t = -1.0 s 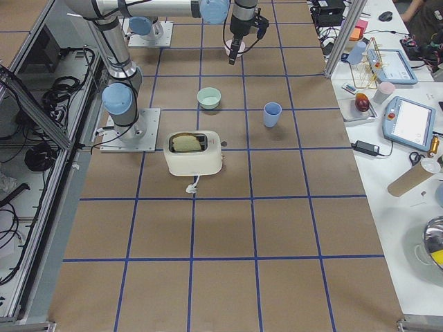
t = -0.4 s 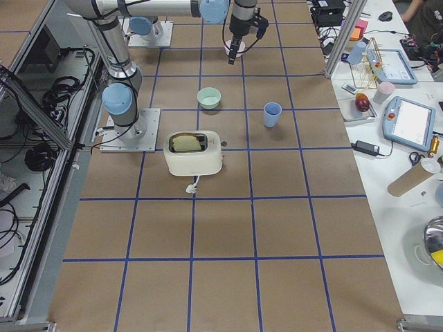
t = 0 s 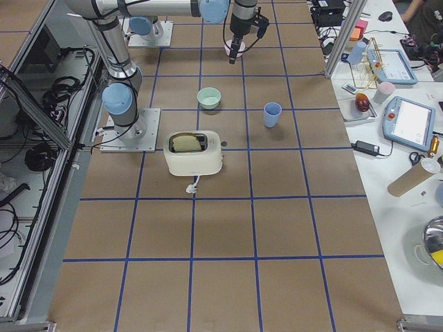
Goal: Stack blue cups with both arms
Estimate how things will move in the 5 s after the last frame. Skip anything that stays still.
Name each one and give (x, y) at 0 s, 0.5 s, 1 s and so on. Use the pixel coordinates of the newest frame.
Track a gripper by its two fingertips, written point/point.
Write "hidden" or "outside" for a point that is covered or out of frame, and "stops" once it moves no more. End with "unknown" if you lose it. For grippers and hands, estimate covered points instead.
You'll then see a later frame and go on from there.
blue cup: (272, 115) (272, 115) (272, 115) (272, 115) (272, 115) (272, 115) (272, 115) (272, 115) (272, 116) (273, 116) (275, 100)
blue cup: hidden hidden hidden hidden (246, 19) (251, 19) (255, 19) (255, 31) (252, 48) (250, 65) hidden
right gripper: (232, 64)/(233, 59) (233, 64)/(234, 60) (239, 70)/(240, 66) (255, 92)/(256, 87) (271, 113)/(272, 108) (274, 120)/(274, 114) (277, 127)/(275, 121) (277, 127)/(276, 121) (276, 124)/(276, 120) (276, 120)/(276, 118) (278, 104)/(278, 102)
left gripper: outside outside outside outside (248, 16)/(248, 13) (251, 17)/(251, 15) (254, 19)/(255, 16) (254, 30)/(254, 27) (251, 45)/(252, 42) (249, 60)/(250, 57) (252, 50)/(253, 46)

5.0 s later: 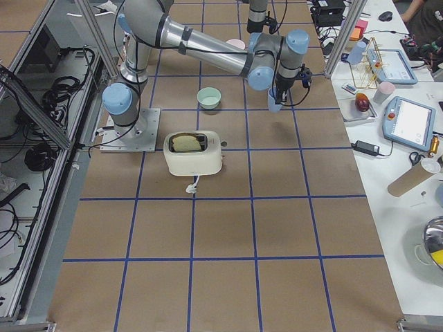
blue cup: (275, 100) (265, 75) (255, 50) (252, 51) (249, 52) (249, 53) (250, 53) (250, 56) (248, 60) (252, 60) (252, 61)
right gripper: (278, 104)/(278, 102) (268, 77)/(268, 75) (257, 51)/(257, 49) (253, 52)/(253, 50) (250, 53)/(250, 51) (250, 53)/(250, 51) (251, 54)/(251, 52) (253, 56)/(253, 53) (255, 59)/(254, 55) (259, 59)/(258, 55) (255, 60)/(255, 56)

